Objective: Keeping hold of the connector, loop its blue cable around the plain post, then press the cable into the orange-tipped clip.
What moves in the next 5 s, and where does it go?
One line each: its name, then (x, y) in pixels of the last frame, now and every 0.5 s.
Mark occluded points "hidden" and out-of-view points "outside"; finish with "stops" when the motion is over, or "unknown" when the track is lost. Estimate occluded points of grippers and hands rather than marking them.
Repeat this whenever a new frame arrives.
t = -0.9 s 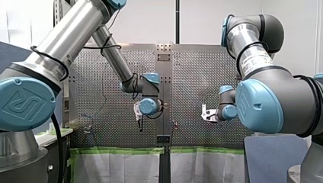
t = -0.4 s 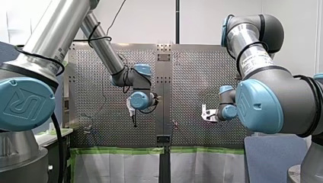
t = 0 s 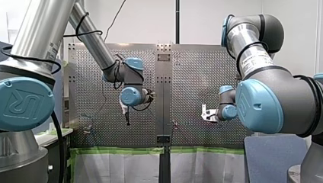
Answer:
thin blue cable with connector: (178, 119) (174, 122) (171, 120) (168, 123) stops
robot's left gripper: (150, 96) (144, 94) (135, 95) (131, 98) stops
robot's right gripper: (212, 118) (214, 116) (214, 107) (211, 107) stops

